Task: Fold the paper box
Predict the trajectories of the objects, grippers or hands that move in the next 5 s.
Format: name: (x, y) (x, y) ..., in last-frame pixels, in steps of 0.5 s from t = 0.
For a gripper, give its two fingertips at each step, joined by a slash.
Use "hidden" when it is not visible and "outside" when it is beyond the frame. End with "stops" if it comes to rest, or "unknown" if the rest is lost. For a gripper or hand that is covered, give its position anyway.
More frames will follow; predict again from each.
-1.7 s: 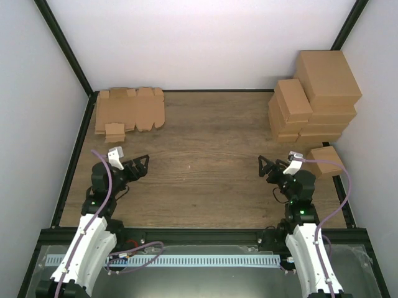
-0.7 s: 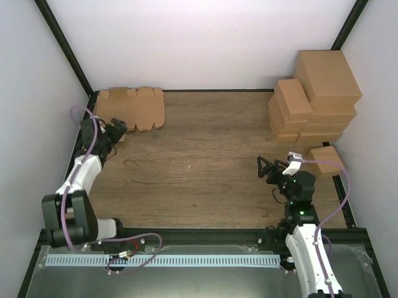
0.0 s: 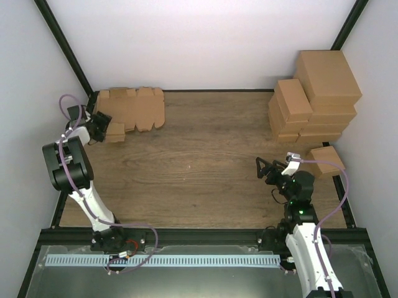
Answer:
brown cardboard box blank: (129, 111) (129, 111) (129, 111) (129, 111) (130, 112) (131, 113) (131, 113) (131, 113) (131, 113) (131, 118) (131, 122)
stack of flat cardboard blanks: (129, 112) (129, 112) (129, 112) (129, 112) (130, 112) (131, 113) (131, 114) (131, 114) (131, 114) (131, 118) (131, 123)
robot's left gripper: (104, 131)/(109, 117) (102, 135)/(105, 117) (107, 131)/(110, 114) (110, 133)/(113, 116) (113, 135)/(115, 122) (114, 138)/(117, 127) (116, 141)/(118, 129) (107, 125)/(108, 119) (109, 118)/(109, 118) (116, 133)/(116, 133) (128, 151)/(128, 150)

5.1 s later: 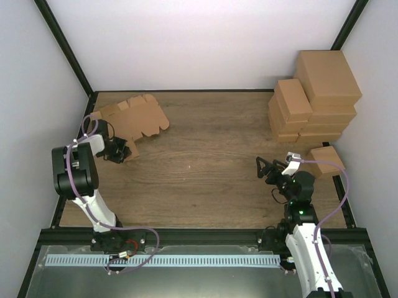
brown cardboard box blank: (131, 123) (139, 127) (143, 130) (143, 130) (143, 130) (143, 129) (141, 130) (139, 116) (164, 100) (208, 144) (211, 163)
stack of flat cardboard blanks: (131, 124) (139, 128) (143, 130) (143, 130) (143, 130) (143, 130) (141, 131) stops
robot's left gripper: (129, 153)/(130, 152) (149, 151)/(149, 151) (163, 133)/(164, 133) (142, 158)/(150, 151) (157, 144)/(168, 141) (160, 146)/(167, 148) (162, 150)/(164, 150) (153, 126)/(153, 126) (161, 90)/(161, 90) (217, 153)/(230, 172) (183, 132)/(188, 133)

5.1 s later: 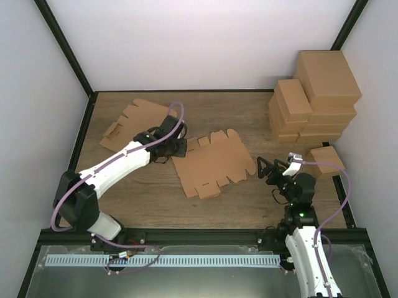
brown cardboard box blank: (211, 163) (211, 163) (211, 163) (211, 163) (211, 163) (211, 163) (210, 162) (207, 162) (208, 161) (209, 167) (213, 176)
stack of flat cardboard blanks: (139, 130) (139, 130) (128, 120) (121, 116) stops
robot's left gripper: (180, 146)/(181, 146) (169, 161)/(170, 161) (155, 149)/(155, 149) (143, 143)/(151, 139) (145, 161)/(160, 152) (167, 175)/(180, 168) (174, 176)/(186, 168) (177, 175)/(185, 169) (179, 168)/(181, 166) (181, 160)/(181, 160) (186, 162)/(186, 163)
robot's right gripper: (258, 158)/(275, 160) (258, 158)/(275, 160) (258, 158)/(274, 161) (258, 158)/(274, 161) (252, 164)/(268, 169) (243, 160)/(250, 163) (238, 162)/(238, 162) (231, 169)/(231, 170) (227, 173)/(227, 173) (228, 169)/(229, 169) (226, 160)/(231, 160)

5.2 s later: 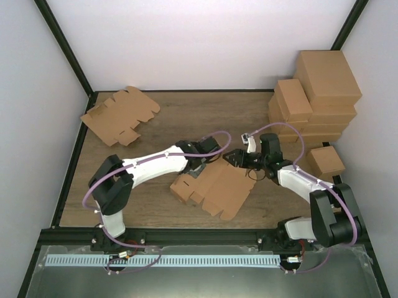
brown cardboard box blank: (215, 181) (216, 178) (216, 178) (218, 181) (218, 181) (219, 181) (223, 182) (225, 180) (228, 179) (226, 178) (223, 177)
robot's left gripper: (187, 163)/(188, 163) (189, 161)/(189, 162) (190, 160)/(191, 161) (191, 162)/(202, 170) (170, 166)/(185, 167) (176, 175)/(184, 175) (184, 176)/(184, 175) (196, 169)/(196, 169) (195, 168)/(195, 168) (187, 159)/(205, 168) (191, 166)/(207, 170)
robot's right gripper: (223, 157)/(229, 158) (215, 147)/(220, 154) (216, 143)/(220, 151) (211, 142)/(216, 151) (206, 143)/(213, 152) (202, 149)/(210, 157) (202, 150)/(210, 159) (200, 142)/(211, 154) (204, 147)/(209, 152) (206, 152)/(207, 153) (206, 160)/(206, 160)

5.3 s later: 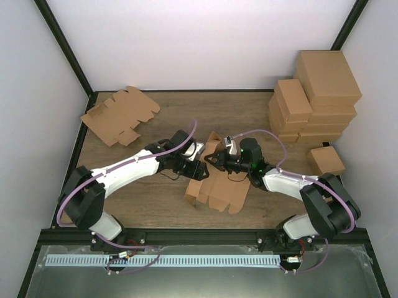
brown cardboard box blank: (221, 176) (221, 178) (220, 180) (218, 183) (219, 187) (221, 190) (223, 192) (225, 194) (226, 197) (227, 199) (228, 200)
robot's left gripper: (195, 171)/(208, 175) (196, 172)/(206, 176) (195, 172)/(204, 175) (194, 173)/(204, 177) (200, 178)/(209, 183) (198, 176)/(208, 183) (200, 180)/(209, 188) (203, 182)/(212, 189) (205, 184)/(213, 192) stops
robot's right gripper: (205, 158)/(205, 159) (204, 159)/(205, 160) (205, 159)/(209, 162) (219, 173)/(226, 176) (219, 183)/(224, 185) (226, 174)/(231, 175) (233, 153)/(233, 153) (230, 157)/(230, 157) (231, 162)/(231, 162) (235, 162)/(239, 162) (242, 159)/(250, 160)

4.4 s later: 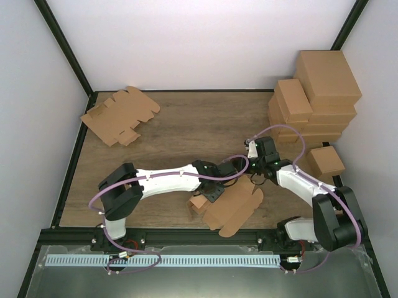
robot's left gripper: (206, 186)/(214, 194) (205, 186)/(214, 194) (205, 185)/(213, 193) (206, 186)/(211, 192) (202, 180)/(207, 185) (200, 178)/(205, 184) (200, 177)/(206, 183) (200, 180)/(206, 186) stops
robot's right gripper: (234, 164)/(235, 164) (241, 159)/(248, 160) (243, 159)/(249, 160) (243, 162)/(243, 162) (243, 161)/(243, 161) (239, 164)/(239, 164) (236, 165)/(237, 165) (231, 172)/(235, 173) (240, 164)/(247, 167) (243, 161)/(248, 164) (238, 170)/(242, 171)

